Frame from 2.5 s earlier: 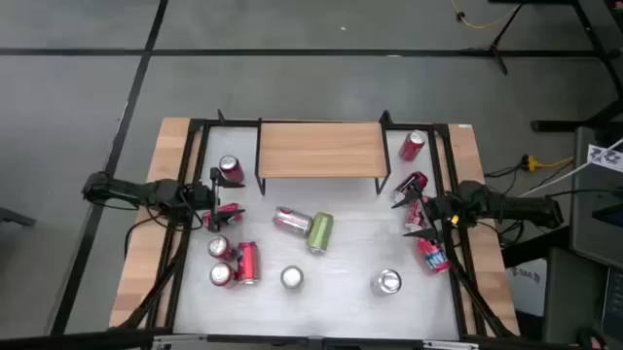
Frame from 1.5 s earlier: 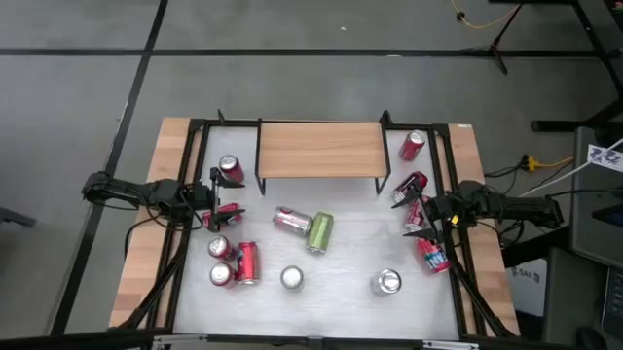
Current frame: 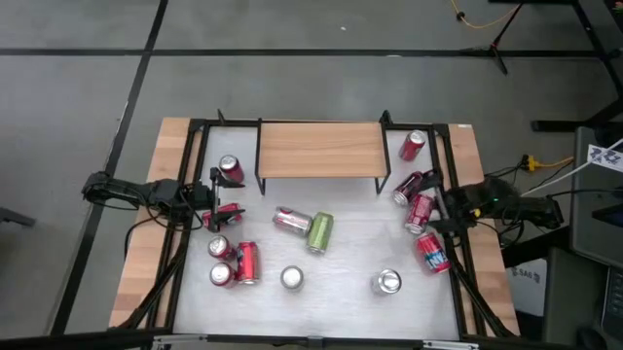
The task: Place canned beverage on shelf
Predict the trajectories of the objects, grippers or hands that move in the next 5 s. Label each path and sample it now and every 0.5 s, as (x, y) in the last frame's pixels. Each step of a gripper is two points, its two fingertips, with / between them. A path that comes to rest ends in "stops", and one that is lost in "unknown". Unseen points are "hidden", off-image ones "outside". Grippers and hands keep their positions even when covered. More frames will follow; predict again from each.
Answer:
red soda can: (412, 146) (412, 146) (412, 146) (412, 146) (412, 146) (412, 146) (412, 146) (412, 146) (412, 146) (415, 140) (420, 125)
robot's right gripper: (424, 222)/(413, 192) (425, 189)/(419, 163) (403, 159)/(412, 141) (419, 128)/(443, 120) (421, 119)/(444, 118) (418, 123)/(442, 123) (408, 133)/(430, 134) (405, 137)/(427, 138) (404, 141)/(426, 141) (408, 143)/(425, 143) (413, 124)/(431, 124)

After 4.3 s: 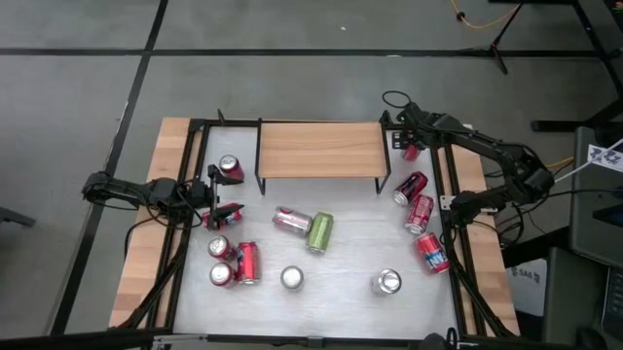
red soda can: (414, 146) (418, 131) (412, 115) (390, 113) (375, 123) (371, 123) stops
robot's right gripper: (408, 143)/(425, 143) (409, 136)/(427, 136) (417, 102)/(436, 104) (391, 105)/(410, 106) (370, 118)/(389, 117) (367, 119)/(385, 117) (364, 120)/(382, 119) (364, 120)/(382, 119) (359, 122)/(384, 120) (363, 120)/(386, 116) (358, 116)/(380, 107)

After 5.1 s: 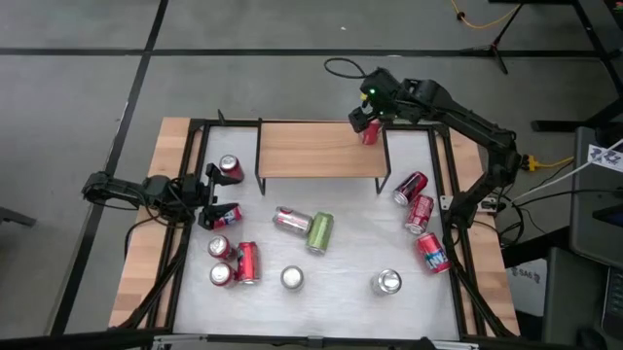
robot's right gripper: (357, 115)/(378, 104) (360, 128)/(361, 102) (370, 130)/(368, 105) (371, 128)/(369, 104) (370, 130)/(369, 107) (370, 131)/(371, 107) (370, 130)/(371, 109) (370, 124)/(375, 108) (364, 120)/(377, 108) (366, 116)/(382, 107) (370, 119)/(386, 110)

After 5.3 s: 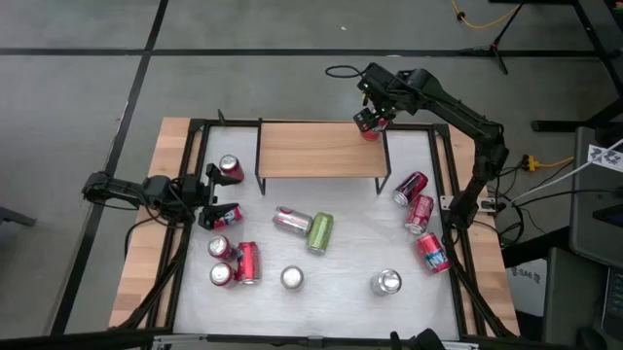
robot's right gripper: (369, 120)/(385, 111) (366, 121)/(385, 111) (362, 119)/(383, 108) (363, 119)/(381, 104) (365, 120)/(376, 98) (372, 127)/(375, 103) (376, 127)/(378, 104) (374, 133)/(376, 111) (374, 130)/(378, 114) (373, 125)/(384, 111) (371, 124)/(386, 112)

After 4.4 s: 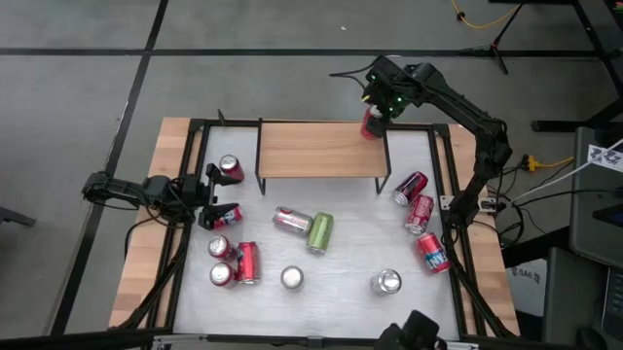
robot's left gripper: (241, 182)/(239, 204) (241, 182)/(239, 204) (241, 182)/(239, 204) (241, 182)/(239, 204) (241, 182)/(239, 204) (241, 182)/(239, 204) (241, 182)/(239, 204) (239, 180)/(236, 202) (229, 157)/(229, 177) (224, 139)/(234, 153) (207, 149)/(224, 158)
robot's right gripper: (373, 126)/(384, 111) (372, 123)/(387, 112) (369, 125)/(385, 115) (371, 122)/(387, 111) (371, 122)/(387, 112) (370, 123)/(386, 112) (366, 123)/(385, 110) (367, 123)/(388, 110) (370, 109)/(392, 93) (378, 142)/(398, 120) (349, 188)/(362, 164)

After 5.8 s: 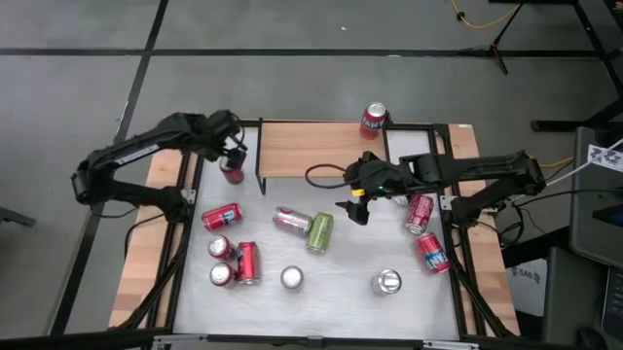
red soda can: (232, 169) (232, 169) (232, 169) (232, 169) (232, 169) (231, 170) (231, 170) (230, 169) (221, 162) (231, 133) (237, 117)
robot's left gripper: (218, 153)/(237, 161) (220, 155)/(239, 162) (222, 158)/(240, 165) (223, 159)/(241, 167) (219, 161)/(238, 168) (221, 160)/(239, 166) (219, 170)/(235, 176) (220, 167)/(234, 174) (212, 159)/(226, 167) (218, 129)/(233, 137) (232, 116)/(245, 124)

